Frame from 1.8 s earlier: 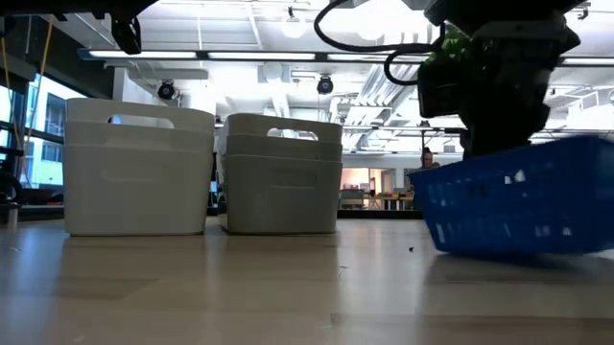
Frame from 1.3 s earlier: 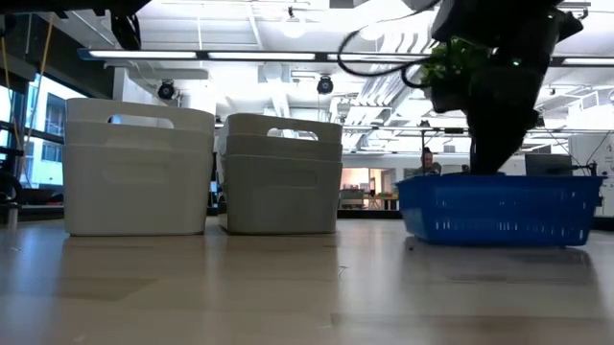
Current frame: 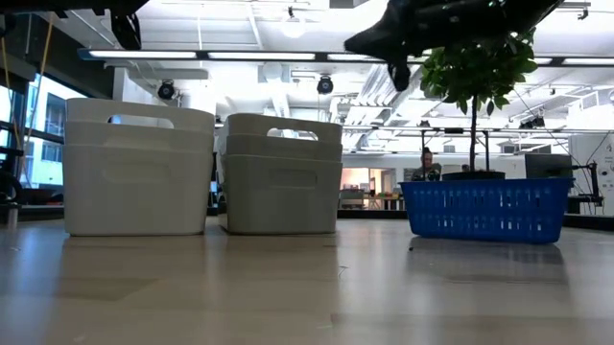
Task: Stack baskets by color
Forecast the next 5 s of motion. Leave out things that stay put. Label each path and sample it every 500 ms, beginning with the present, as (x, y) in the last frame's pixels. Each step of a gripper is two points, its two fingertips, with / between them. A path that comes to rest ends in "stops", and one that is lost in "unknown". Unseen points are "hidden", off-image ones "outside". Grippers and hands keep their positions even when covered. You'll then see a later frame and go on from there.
blue perforated basket: hidden hidden hidden hidden hidden hidden hidden (321, 198) (349, 170) (394, 110) (428, 38)
robot's right gripper: (342, 47)/(342, 47) (380, 39)/(380, 39) (394, 51)/(394, 51) (392, 42)/(392, 42) (360, 123)/(360, 124) (331, 172)/(349, 177) (329, 192)/(348, 198) (339, 195)/(340, 196) (372, 150)/(373, 150) (414, 95)/(414, 95) (450, 44)/(450, 44)

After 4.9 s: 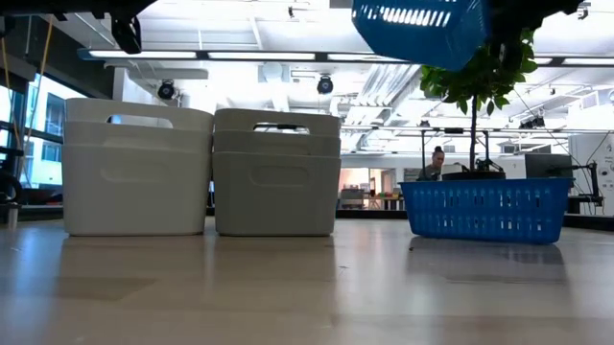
blue perforated basket: (486, 210) (486, 210) (486, 210) (486, 210) (479, 211) (472, 210) stops
blue perforated basket: (421, 25) (457, 89) (489, 148) (497, 154) (481, 178) (472, 189) (467, 192) (468, 196) (469, 201) stops
robot's right gripper: (446, 38)/(446, 38) (472, 86)/(472, 86) (498, 126)/(498, 126) (500, 133)/(500, 133) (489, 140)/(489, 140) (491, 159)/(491, 159) (493, 159)/(495, 162) (489, 131)/(495, 141) (468, 89)/(470, 113) (453, 43)/(449, 66) (453, 46)/(449, 69)

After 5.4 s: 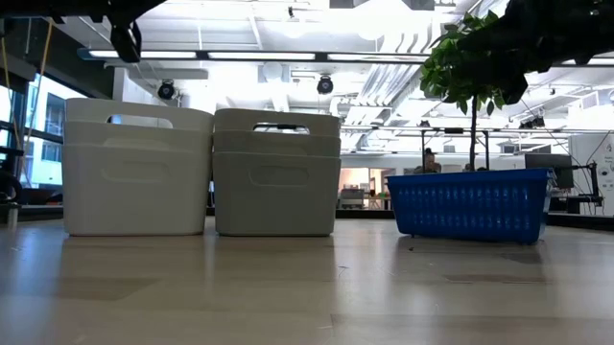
robot's left gripper: outside outside outside (180, 1)/outside (182, 15)/(179, 5) (185, 27)/outside (130, 28)/outside outside outside outside outside
robot's right gripper: (454, 49)/(450, 72) (455, 48)/(450, 71) (456, 55)/(455, 56) stops

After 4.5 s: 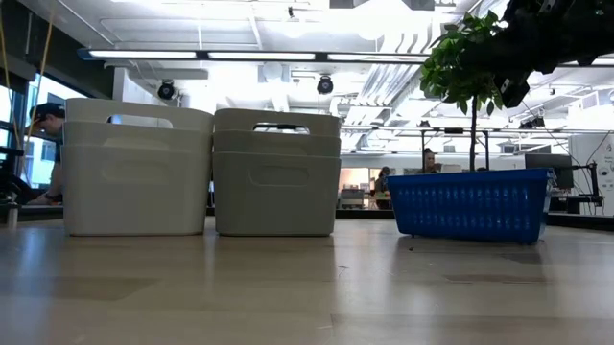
blue perforated basket: (469, 209) (469, 209) (469, 209) (469, 209) (469, 209) (469, 209) (469, 209) (467, 207) (448, 191) (428, 180) (425, 191)
blue perforated basket: (469, 202) (469, 202) (469, 202) (469, 202) (469, 202) (469, 202) (469, 202) (467, 200) (446, 184) (424, 174) (423, 184)
blue perforated basket: hidden hidden hidden (213, 3) (251, 10) (277, 20) (379, 56) (447, 99) (433, 136) (415, 148) (413, 146)
robot's left gripper: outside outside outside outside outside outside outside (438, 65)/(438, 65) (432, 107)/(432, 107) (432, 96)/(432, 96) (432, 94)/(432, 94)
robot's right gripper: (457, 61)/(457, 61) (458, 57)/(458, 57) (457, 37)/(457, 37) (456, 17)/(456, 17) (455, 14)/(455, 14) (454, 8)/(454, 8) outside outside outside stops

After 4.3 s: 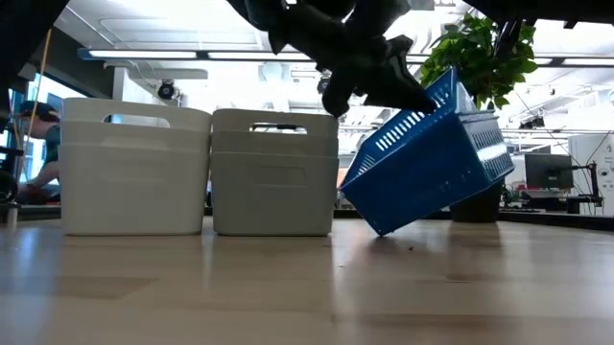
blue perforated basket: (429, 176) (426, 187) (423, 197) (421, 205) (424, 207) (426, 208) (427, 208) (427, 208) (427, 208) (428, 208) (436, 209)
blue perforated basket: (425, 170) (423, 180) (422, 189) (421, 198) (424, 199) (426, 201) (427, 201) (427, 201) (427, 201) (428, 201) (436, 201)
blue perforated basket: (415, 149) (414, 147) (412, 145) (412, 146) (420, 156) (428, 166) (430, 168) (430, 168) (430, 168) (431, 165) (439, 149)
robot's left gripper: (427, 113)/(427, 113) (436, 76)/(436, 76) (428, 99)/(428, 99) (428, 101)/(425, 103) (426, 88)/(416, 94) outside outside outside outside stops
robot's right gripper: outside outside outside outside (450, 6)/(450, 6) (445, 72)/(445, 72) (432, 96)/(432, 96) (422, 92)/(423, 96) (414, 125)/(424, 136) (412, 157)/(422, 160) (422, 155)/(422, 155)

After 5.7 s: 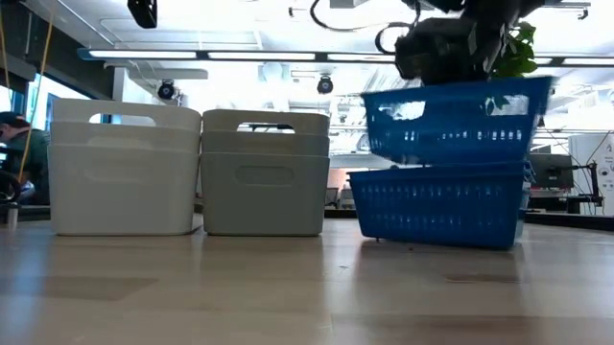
blue perforated basket: (457, 123) (454, 134) (451, 153) (448, 175) (447, 193) stops
robot's left gripper: outside outside outside outside outside outside outside outside outside (141, 9)/(141, 9) (152, 60)/(152, 60)
robot's right gripper: (419, 143)/(419, 143) (423, 156)/(423, 156) (426, 172)/(426, 172) (423, 165)/(431, 173) (436, 132)/(443, 150) (400, 21)/(396, 50) stops

